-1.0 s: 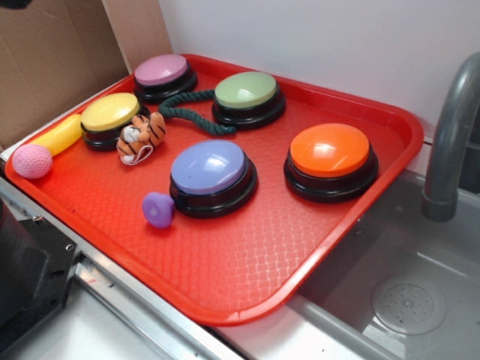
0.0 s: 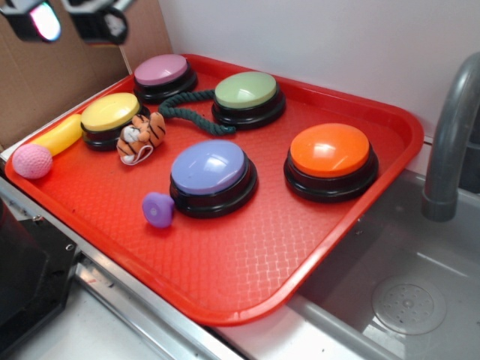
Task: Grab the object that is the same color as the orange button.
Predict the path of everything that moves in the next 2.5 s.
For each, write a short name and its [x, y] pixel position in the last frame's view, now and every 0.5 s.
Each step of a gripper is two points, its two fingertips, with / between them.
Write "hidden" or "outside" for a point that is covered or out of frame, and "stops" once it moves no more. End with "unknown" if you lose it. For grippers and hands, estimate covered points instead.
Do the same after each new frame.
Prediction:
orange plush tiger: [140, 137] [140, 137] [140, 137] [140, 138] [140, 140] [126, 142]
robot's right gripper: [59, 42]/[112, 43] [98, 94]/[155, 92] [109, 128]/[163, 124] [113, 146]/[165, 143] [123, 153]/[163, 146] [114, 142]/[149, 140]

